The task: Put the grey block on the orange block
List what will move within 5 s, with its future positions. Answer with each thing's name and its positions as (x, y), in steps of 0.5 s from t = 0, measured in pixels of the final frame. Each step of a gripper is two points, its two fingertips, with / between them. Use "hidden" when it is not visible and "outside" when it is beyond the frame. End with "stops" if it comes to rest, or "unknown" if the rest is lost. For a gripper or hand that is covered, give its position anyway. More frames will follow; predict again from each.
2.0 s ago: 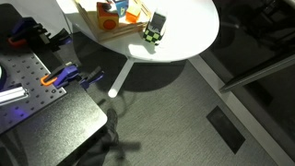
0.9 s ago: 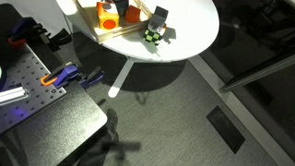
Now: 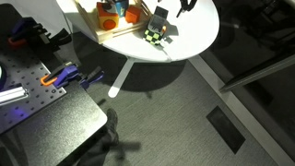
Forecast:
grey block: (159, 17) (159, 17) (159, 17) (159, 17) (157, 12) (155, 6) (148, 0) (138, 0) (136, 5) stops
robot gripper: (159, 1)/(177, 17) (156, 3)/(175, 17) (153, 4)/(173, 16) (151, 9)/(170, 20) (150, 7)/(166, 16) (148, 2)/(161, 10) outside outside (129, 1)/(142, 9) (129, 2)/(142, 10) outside

